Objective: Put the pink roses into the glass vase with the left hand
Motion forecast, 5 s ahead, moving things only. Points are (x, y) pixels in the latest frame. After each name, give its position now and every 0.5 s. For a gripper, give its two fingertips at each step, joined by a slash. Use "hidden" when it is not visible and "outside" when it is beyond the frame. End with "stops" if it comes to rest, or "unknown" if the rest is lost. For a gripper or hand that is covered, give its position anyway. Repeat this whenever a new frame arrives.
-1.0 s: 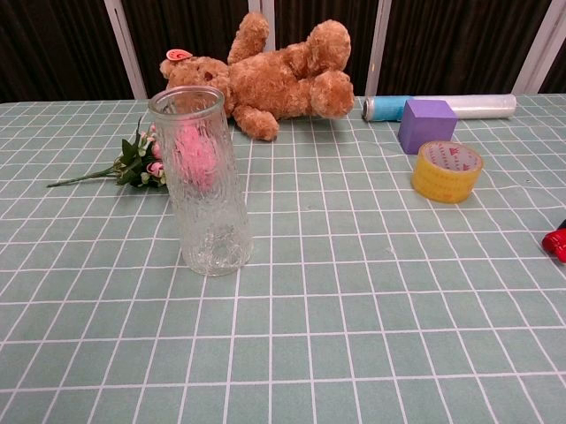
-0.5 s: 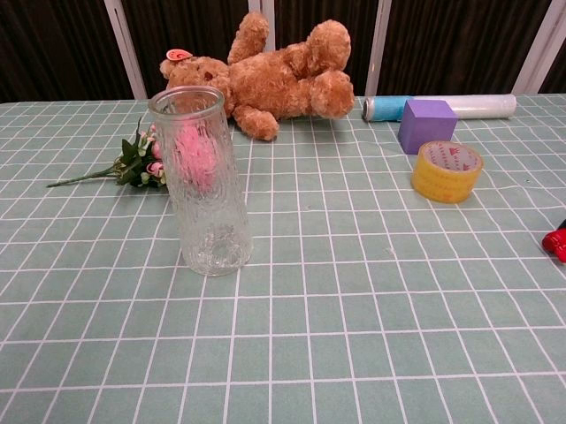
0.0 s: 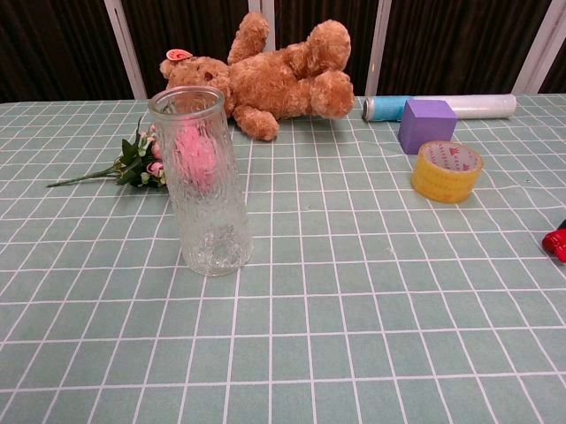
pink rose bouquet: (147, 159) (147, 159) (147, 159) (147, 159) (147, 159) (146, 159) (144, 152) (128, 116) (77, 37) (49, 16) (102, 10)
left gripper: outside outside outside (93, 171)/(122, 109) (139, 185)/(167, 127) (153, 186)/(177, 138) (149, 177)/(165, 143) (134, 145)/(150, 104) (78, 64)/(88, 26) outside outside

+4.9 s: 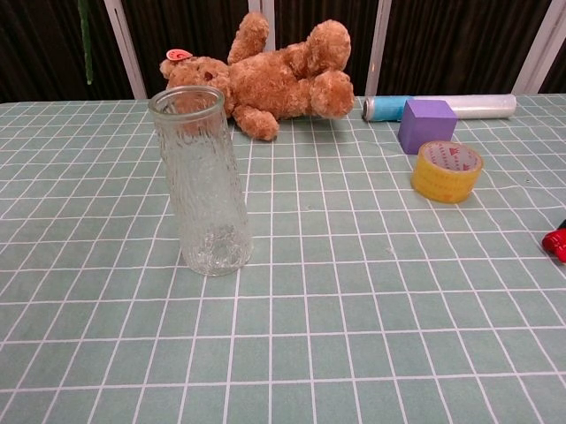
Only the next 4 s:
pink rose bouquet: (84, 11) (168, 9) (193, 13) (185, 26) (185, 44) (173, 59) (171, 63) stops
left gripper: outside outside outside outside (202, 25)/(184, 4) (168, 68)/(155, 26) (57, 83)/(60, 37) outside outside

